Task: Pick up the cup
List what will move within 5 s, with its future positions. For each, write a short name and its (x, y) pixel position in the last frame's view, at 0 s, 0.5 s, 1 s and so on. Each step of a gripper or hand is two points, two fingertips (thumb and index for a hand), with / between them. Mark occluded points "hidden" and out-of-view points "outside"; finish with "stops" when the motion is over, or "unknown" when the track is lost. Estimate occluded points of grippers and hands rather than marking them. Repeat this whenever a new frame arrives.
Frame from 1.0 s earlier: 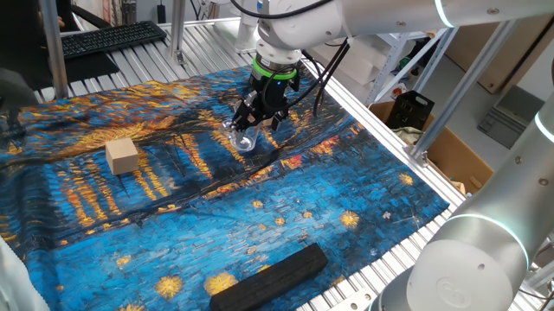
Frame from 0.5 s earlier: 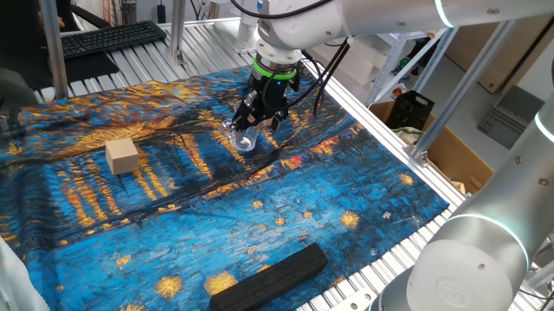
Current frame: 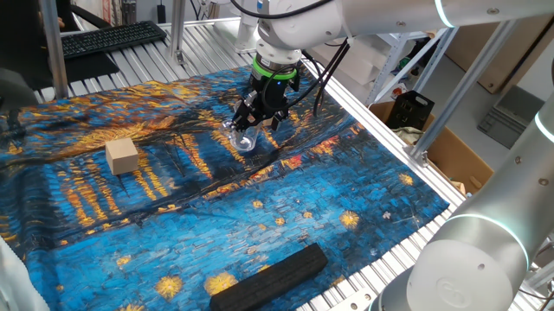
gripper: (238, 139)/(272, 130) (239, 138)/(271, 131) (247, 139)/(260, 137) (253, 138)/(255, 138) (259, 136)/(259, 136) (259, 131)/(259, 131) (255, 128)/(259, 128) (246, 122)/(261, 118) (238, 116)/(266, 108) stops

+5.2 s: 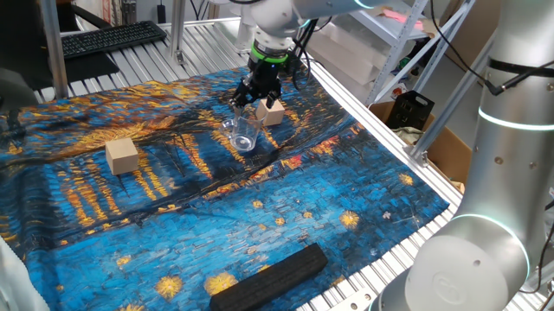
clear cup with handle: (244, 126) (244, 126) (244, 126) (244, 126) (244, 126) (244, 124) (245, 119) (251, 114) (261, 114) (276, 119) (290, 129)
human hand: outside outside outside outside outside outside (75, 23)/(82, 18) (67, 28)/(72, 23) (65, 29)/(70, 24) (65, 29)/(70, 24) outside
gripper: (237, 115)/(266, 108) (236, 113)/(265, 107) (235, 114)/(264, 108) (234, 117)/(263, 110) (234, 118)/(262, 111) (235, 116)/(261, 109) (234, 108)/(261, 101) (240, 104)/(269, 97) (252, 102)/(284, 94) (263, 111)/(297, 102) (280, 117)/(312, 107)

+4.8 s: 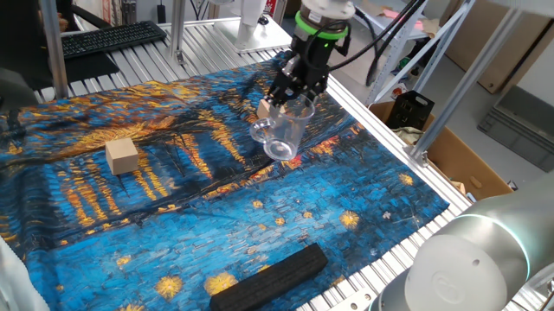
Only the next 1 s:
clear cup with handle: (287, 126) (296, 132) (295, 130)
human hand: outside (113, 21)/(126, 16) (132, 29)/(139, 26)
gripper: (273, 116)/(305, 106) (283, 122)/(315, 112) (282, 121)/(314, 110)

